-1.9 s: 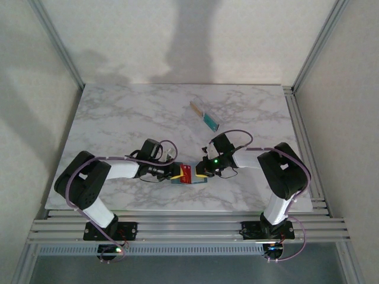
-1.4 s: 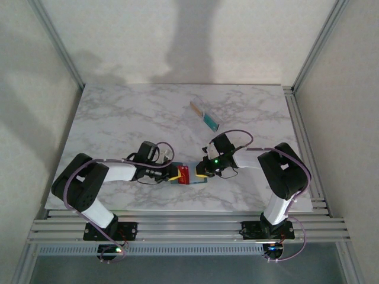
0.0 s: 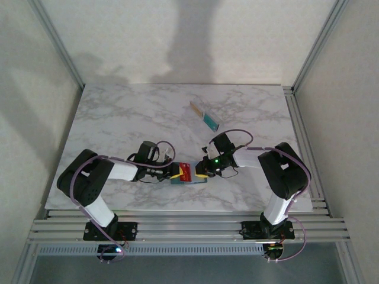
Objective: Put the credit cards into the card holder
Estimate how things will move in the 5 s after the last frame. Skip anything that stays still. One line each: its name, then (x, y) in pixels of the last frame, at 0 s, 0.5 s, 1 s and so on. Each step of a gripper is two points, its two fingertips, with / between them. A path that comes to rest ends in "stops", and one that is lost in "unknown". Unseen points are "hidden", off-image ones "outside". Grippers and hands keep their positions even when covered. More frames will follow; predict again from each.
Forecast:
red credit card: (185, 172) (186, 173) (188, 173) (191, 172) (194, 171) (194, 171) (194, 171) (188, 168) (184, 167) stops
blue card holder: (189, 173) (191, 173) (192, 173) (192, 173) (193, 173) (192, 172) (189, 172) (183, 169) stops
robot's left gripper: (182, 173)/(182, 173) (183, 173)/(183, 173) (185, 174)/(185, 174) (190, 172)/(190, 172) (193, 172)/(193, 172) (191, 171)/(191, 171) (191, 173)/(193, 172) (180, 167)/(189, 164) (165, 161)/(168, 160) (164, 167)/(165, 167) (164, 167)/(165, 167)
robot's right gripper: (195, 174)/(197, 175) (195, 174)/(201, 175) (207, 172)/(214, 174) (209, 175)/(212, 176) (208, 175)/(210, 176) (208, 175)/(209, 176) (205, 176)/(208, 177) (206, 171)/(213, 172) (187, 161)/(204, 161) (176, 165)/(196, 160) (179, 166)/(198, 160)

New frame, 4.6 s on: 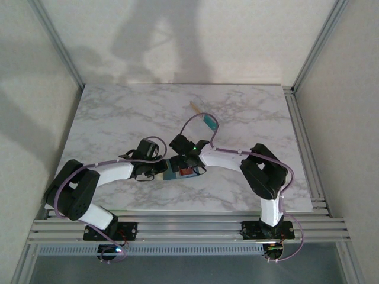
robot's right gripper: (177, 165)/(196, 160) (180, 166)/(199, 161) (181, 168)/(200, 163) (182, 167)/(201, 163) (184, 169)/(203, 165) (182, 171)/(196, 171) (181, 173)/(195, 173) (181, 173)/(195, 174) (182, 173)/(195, 174) (180, 171)/(193, 174) (180, 169)/(189, 174)

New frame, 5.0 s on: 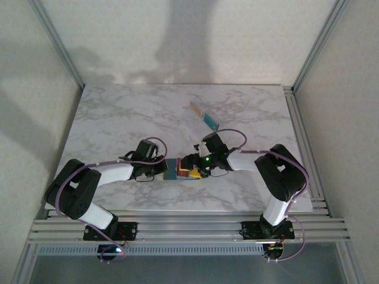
robot's left gripper: (166, 167)/(166, 167) (165, 167)/(165, 167) (165, 167)/(165, 167) (167, 166)/(167, 166) (167, 166)/(167, 166) (167, 166)/(167, 166) (167, 167)/(167, 167) (166, 167)/(167, 167) (166, 168)/(167, 167) (163, 166)/(165, 166) (152, 148)/(161, 144)
robot's right gripper: (180, 169)/(189, 174) (177, 165)/(185, 171) (184, 166)/(194, 171) (185, 169)/(197, 173) (184, 171)/(195, 174) (185, 171)/(193, 173) (183, 169)/(189, 170) (178, 168)/(181, 168) (181, 170)/(183, 170) (198, 169)/(204, 169) (207, 134)/(219, 133)

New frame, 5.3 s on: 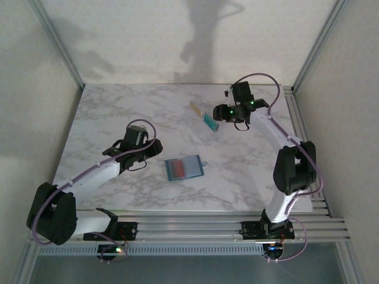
robot's left gripper: (150, 149)/(159, 145) (147, 151)/(157, 147) (147, 153)/(156, 149) (146, 156)/(155, 152) (145, 158)/(155, 153) (144, 159)/(155, 155) (143, 159)/(153, 154) stops
robot's right gripper: (216, 116)/(228, 117) (220, 121)/(224, 122) (213, 130)/(218, 132) (199, 124)/(213, 119) (208, 128)/(218, 121) (212, 125)/(218, 121) (215, 123)/(220, 119) (214, 127)/(223, 120) (218, 124)/(223, 120) (218, 123)/(221, 120) (220, 122)/(223, 118)

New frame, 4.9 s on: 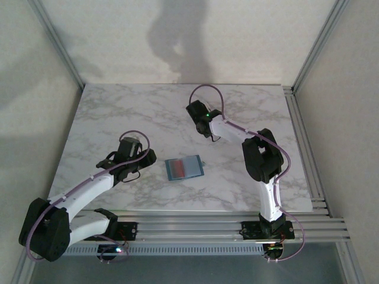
teal credit card: hidden hidden hidden hidden hidden hidden hidden (200, 153) (190, 164) (187, 167) (186, 167)
robot's left gripper: (141, 160)/(152, 155) (141, 159)/(152, 155) (141, 160)/(152, 155) (141, 160)/(151, 156) (140, 160)/(151, 156) (141, 160)/(151, 156) (149, 162)/(159, 158) (160, 169)/(167, 165) (165, 169)/(167, 168) (165, 168)/(166, 168) (165, 166)/(165, 166)
robot's right gripper: (220, 122)/(223, 118) (219, 127)/(224, 120) (220, 124)/(225, 117) (221, 121)/(225, 117) (221, 121)/(223, 118) (220, 123)/(220, 123) (216, 126)/(216, 126) (204, 157)/(204, 157) (194, 168)/(194, 168) (191, 171)/(191, 171) (190, 171)/(191, 171)

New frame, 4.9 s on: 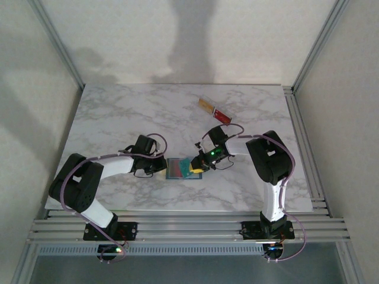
robot's left gripper: (165, 166)/(165, 166) (165, 166)/(165, 166) (165, 166)/(165, 166) (165, 168)/(165, 168) (165, 168)/(165, 168) (165, 168)/(165, 168) (167, 170)/(167, 170) (170, 172)/(170, 172) (166, 172)/(166, 172) (158, 164)/(165, 162) (161, 159)/(170, 156)
robot's right gripper: (190, 171)/(190, 171) (188, 171)/(188, 171) (185, 169)/(188, 171) (186, 173)/(187, 173) (184, 173)/(186, 174) (180, 173)/(183, 174) (185, 174)/(190, 174) (180, 176)/(185, 176) (179, 175)/(189, 175) (198, 162)/(205, 162) (202, 171)/(210, 172)

